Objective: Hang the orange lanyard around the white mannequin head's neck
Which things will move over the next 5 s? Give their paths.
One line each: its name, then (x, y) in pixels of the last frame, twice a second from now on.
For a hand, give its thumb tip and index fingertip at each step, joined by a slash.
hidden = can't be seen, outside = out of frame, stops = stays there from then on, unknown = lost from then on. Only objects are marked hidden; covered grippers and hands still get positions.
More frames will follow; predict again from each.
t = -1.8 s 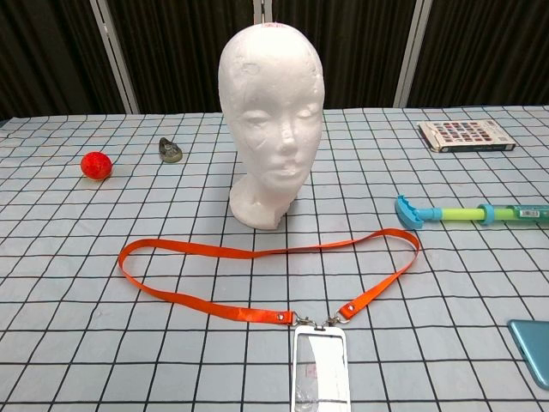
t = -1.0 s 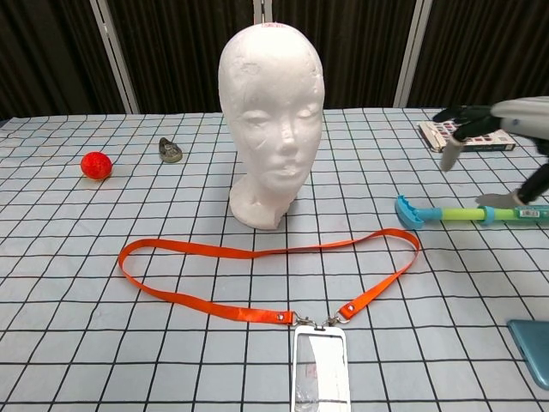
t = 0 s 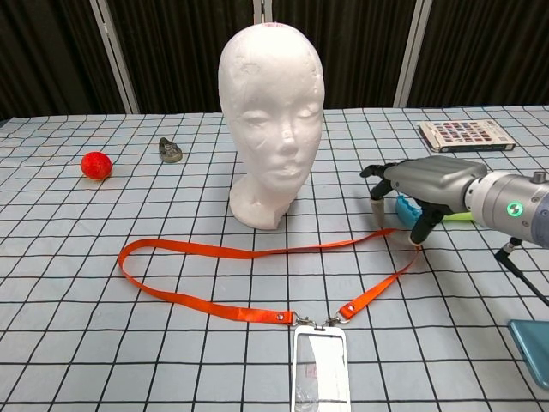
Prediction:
orange lanyard with badge holder: (279, 300) (279, 301) (280, 301) (284, 300) (285, 301) (285, 301) (285, 302) (285, 302) (286, 295) (277, 252) (273, 179)
left robot hand: outside outside outside (0, 172)/(21, 124) (134, 220)/(153, 190) (161, 236)/(174, 220) (173, 247)/(180, 238) (172, 244)/(176, 239) (159, 211)/(161, 208) (134, 133)/(137, 130) (120, 56)/(122, 52)
right robot hand: (390, 235)/(380, 227) (392, 239)/(386, 233) (395, 238)/(390, 234) (405, 227)/(401, 223) (403, 232)/(400, 228) (404, 233)/(401, 230) (405, 234)/(402, 231) (408, 236)/(405, 232) (410, 216)/(405, 214) (397, 138)/(391, 133) (389, 52)/(385, 45)

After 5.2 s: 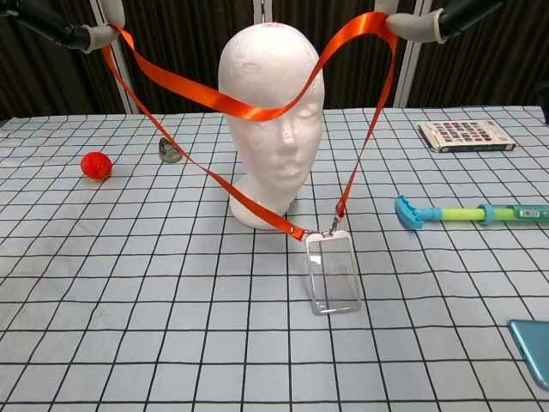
orange lanyard with badge holder: (273, 150) (278, 120) (280, 97) (280, 123) (282, 179) (282, 205) (282, 205) (282, 205) (282, 205) (282, 209) (288, 220)
left robot hand: (118, 31)/(118, 26) (140, 2)/(139, 0) (152, 10)/(156, 8) (152, 37)/(157, 19) (131, 57)/(138, 6) (101, 64)/(103, 0) outside outside outside outside outside
right robot hand: (388, 21)/(383, 14) (388, 0)/(383, 0) (385, 1)/(379, 0) (388, 6)/(380, 0) (418, 18)/(399, 0) (488, 22)/(444, 17) (475, 96)/(411, 94) (403, 187)/(344, 184) (389, 207)/(337, 205) (393, 226)/(343, 232) (398, 257)/(346, 276)

